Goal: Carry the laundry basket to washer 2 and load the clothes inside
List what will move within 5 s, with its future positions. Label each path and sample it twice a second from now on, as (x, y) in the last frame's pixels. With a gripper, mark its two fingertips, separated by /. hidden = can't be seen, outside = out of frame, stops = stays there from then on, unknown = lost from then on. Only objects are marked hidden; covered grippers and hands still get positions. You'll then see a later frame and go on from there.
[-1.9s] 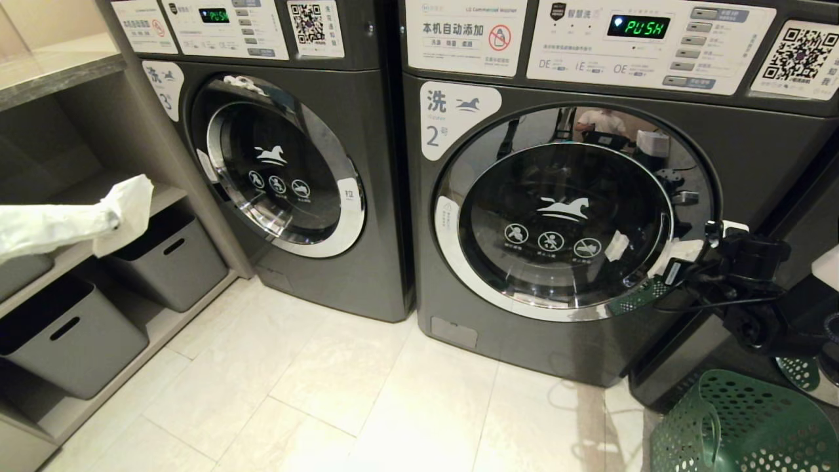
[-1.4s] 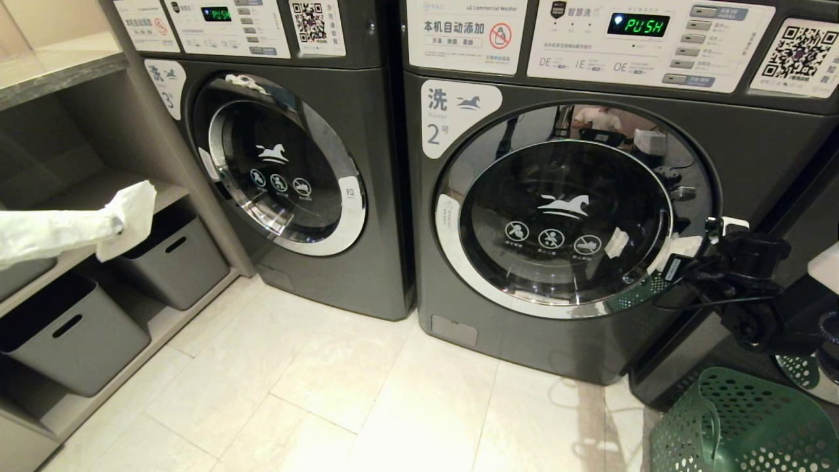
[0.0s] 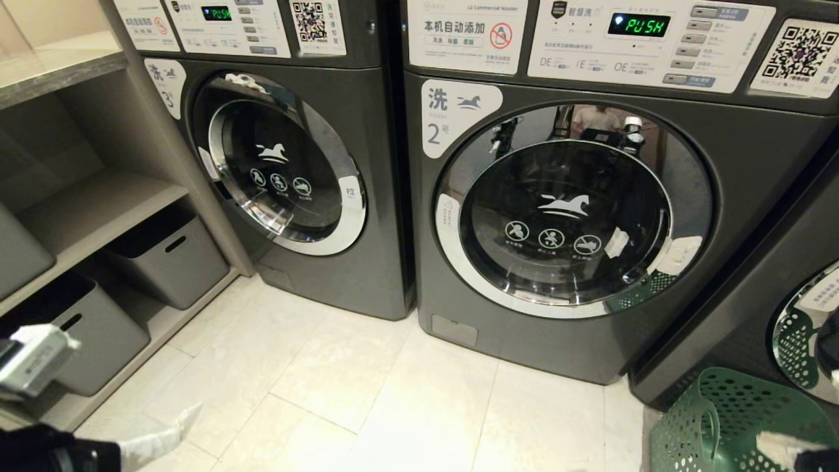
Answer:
robot's left gripper: (179, 425)/(181, 425) outside outside outside stops
robot's right gripper: (763, 435)/(766, 435) outside outside outside outside stops

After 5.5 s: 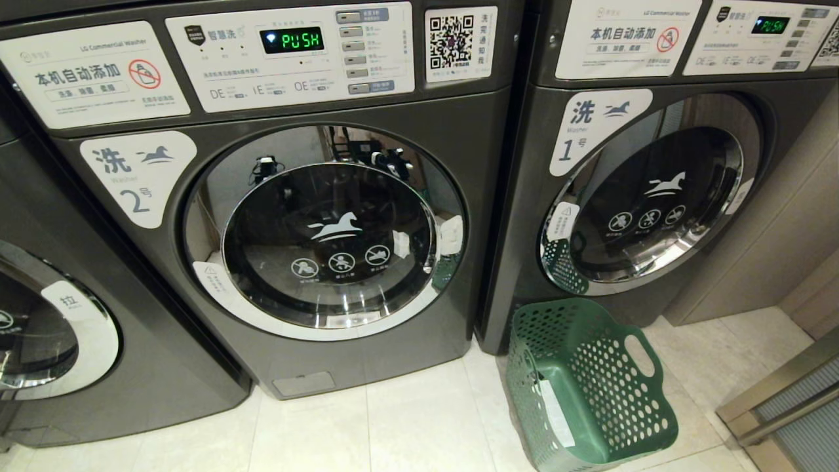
robot's left gripper: outside outside (19, 264)/(21, 266) (255, 128)/(257, 129) (369, 77)/(372, 78) (384, 31)/(387, 31) (391, 38)/(394, 39) (384, 41)/(387, 42) (366, 55)/(369, 55) (361, 60)/(363, 61) (360, 65)/(363, 65)

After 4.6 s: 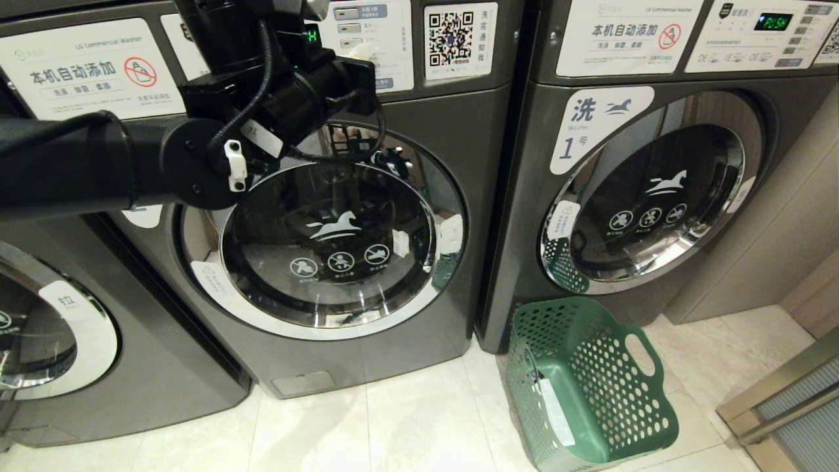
robot's left gripper: (360, 60)/(362, 61) (361, 66)/(363, 67) (352, 69)/(355, 70) (342, 63)/(345, 64) (338, 59)/(341, 60) (356, 58)/(359, 58) (355, 58)/(357, 59) (360, 67)/(362, 67) (340, 69)/(343, 69) (333, 68)/(336, 68) (330, 36)/(332, 37)

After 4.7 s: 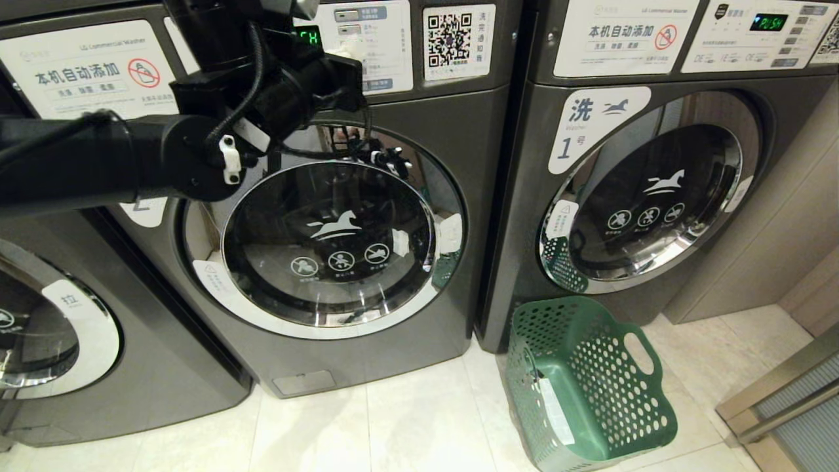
robot's left gripper: (330, 56)/(333, 56) (340, 37)/(343, 38) (349, 76)/(352, 77) (361, 76)/(364, 77) (372, 80)/(374, 81) (370, 82)/(373, 83) (358, 88)/(361, 88) (352, 86)/(354, 87) (350, 80)/(352, 81) stops

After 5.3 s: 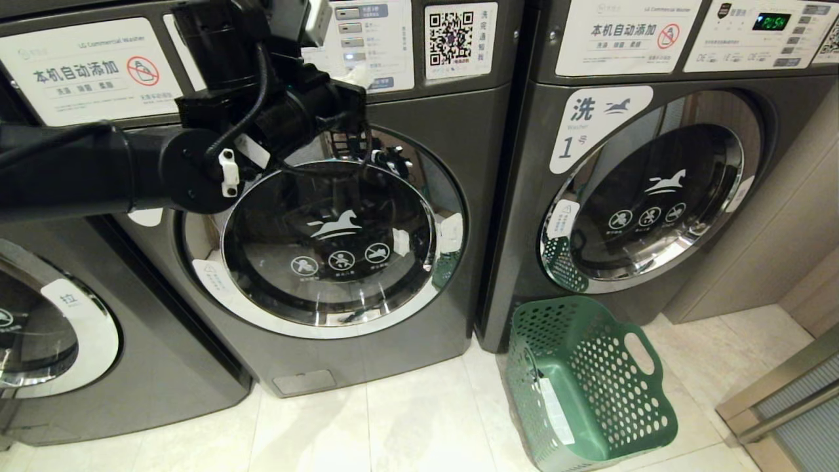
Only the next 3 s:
robot's left gripper: (351, 81)/(353, 82) (327, 134)/(329, 135) (143, 317)/(146, 317) outside outside outside outside

